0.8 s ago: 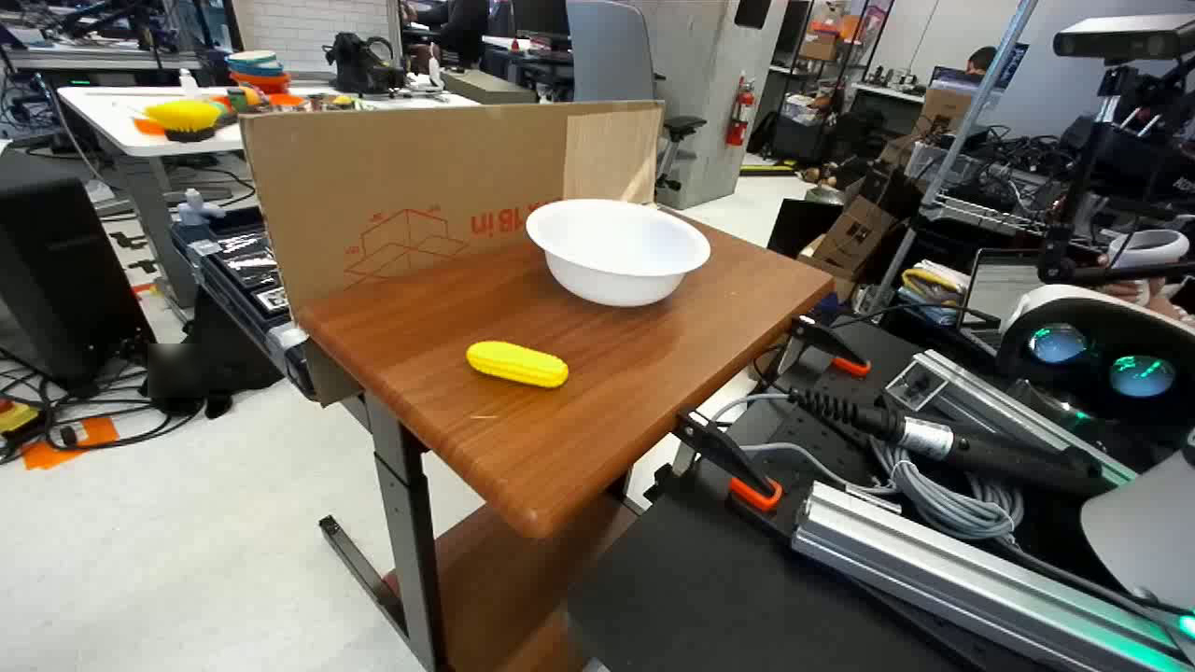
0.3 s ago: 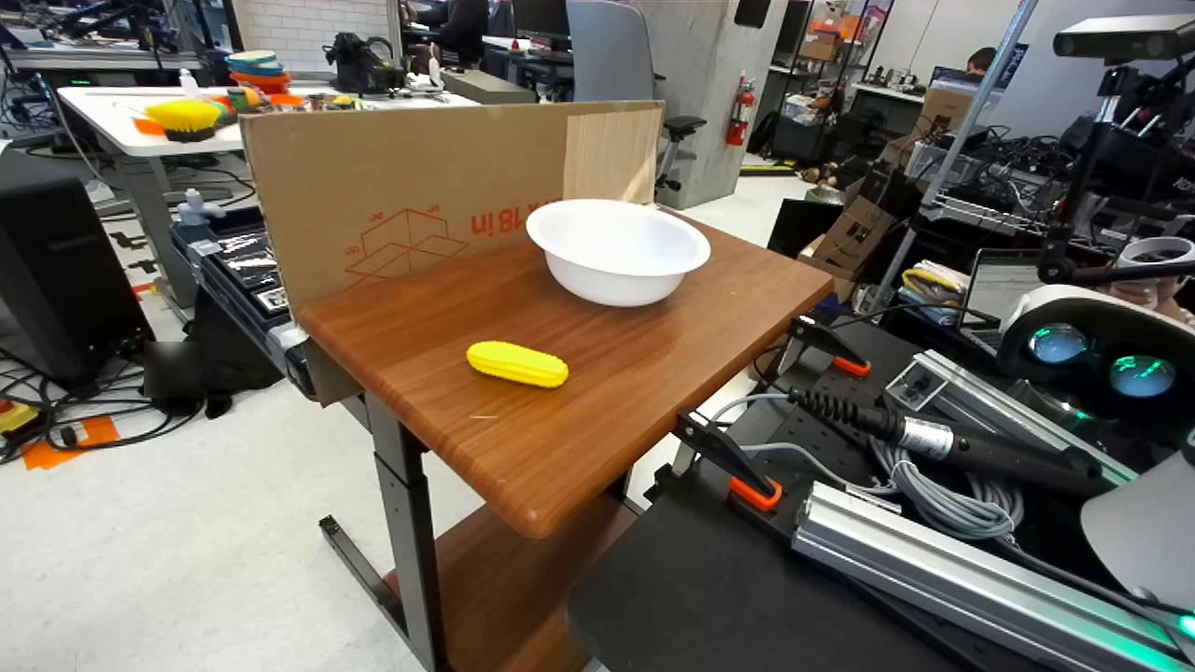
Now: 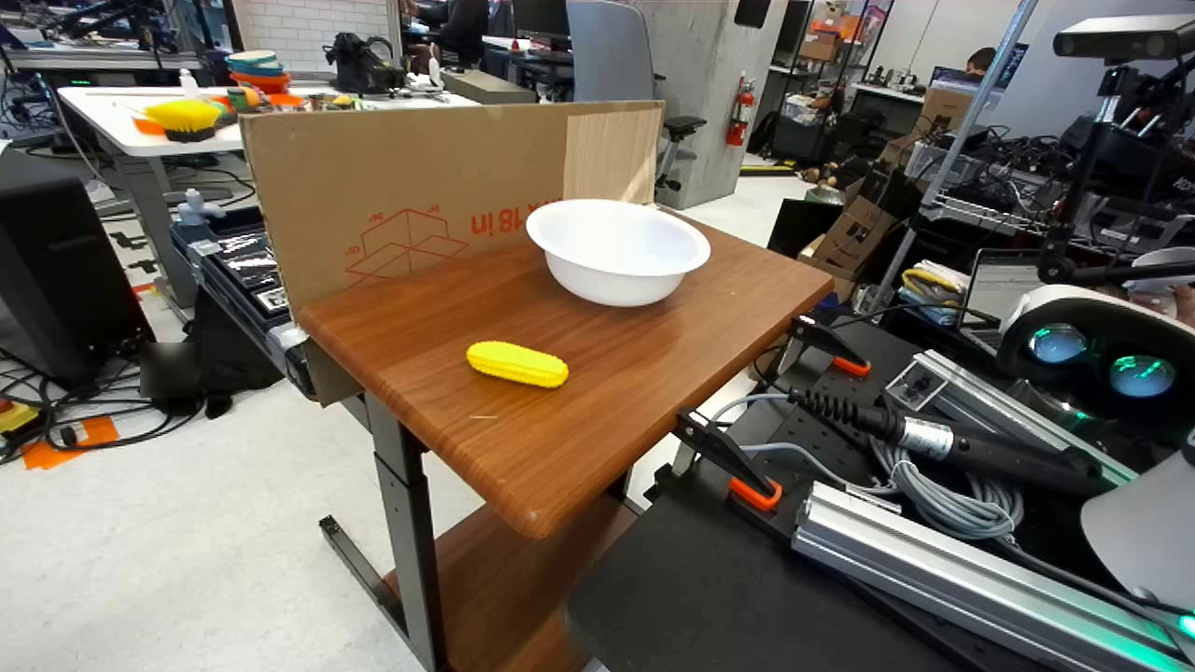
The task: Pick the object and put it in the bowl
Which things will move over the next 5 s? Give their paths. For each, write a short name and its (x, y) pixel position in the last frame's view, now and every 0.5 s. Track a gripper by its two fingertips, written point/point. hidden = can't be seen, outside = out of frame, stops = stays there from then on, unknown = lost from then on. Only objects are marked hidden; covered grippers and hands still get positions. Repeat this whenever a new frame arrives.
yellow toy corn cob: (517, 364) (517, 364) (517, 364) (517, 364) (517, 364) (517, 364) (517, 364) (517, 364) (518, 363) (519, 362) (493, 337)
gripper: (748, 25)/outside (747, 25)/outside (658, 9)/outside (550, 65)/(509, 51) (503, 145)/(471, 150) (539, 234)/(532, 266) (545, 260)/(540, 299) (519, 285)/(498, 324) (511, 315)/(484, 359) (506, 336)/(489, 368) (487, 337)/(478, 351)

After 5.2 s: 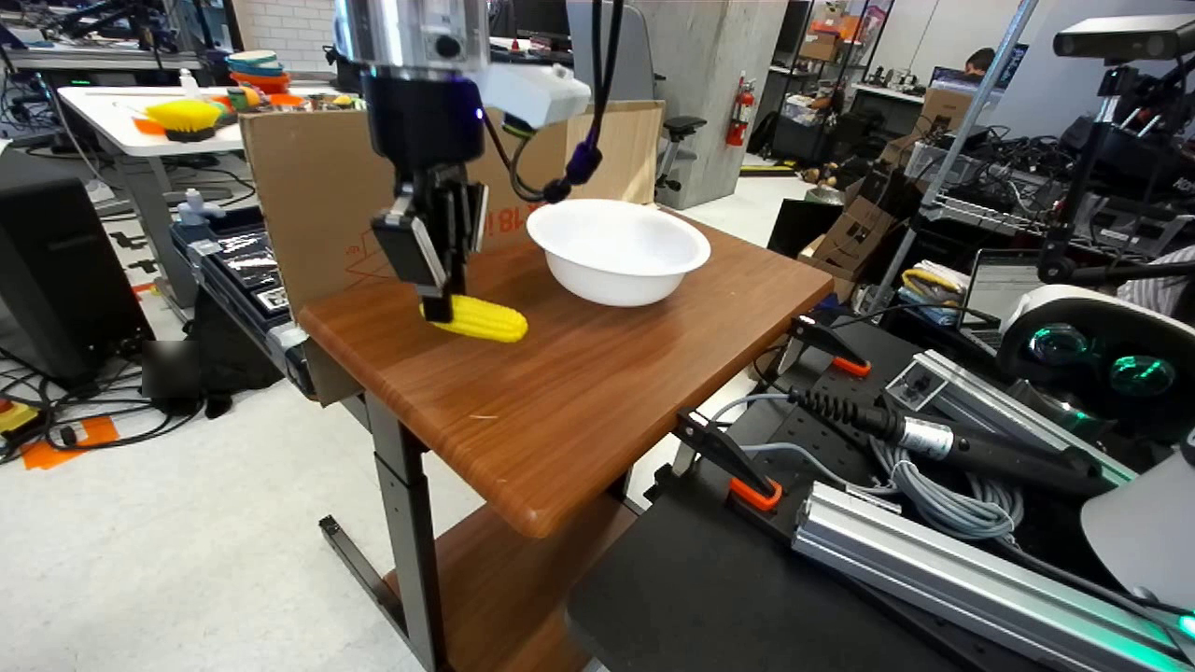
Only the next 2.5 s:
yellow toy corn cob: (474, 317) (453, 159) (581, 170) (590, 216) (611, 268) (629, 273)
gripper: (456, 305)/(445, 317) (441, 135)/(422, 139) (572, 158)/(556, 161) (579, 197)/(563, 201) (587, 207)/(549, 215) (586, 173)/(524, 180)

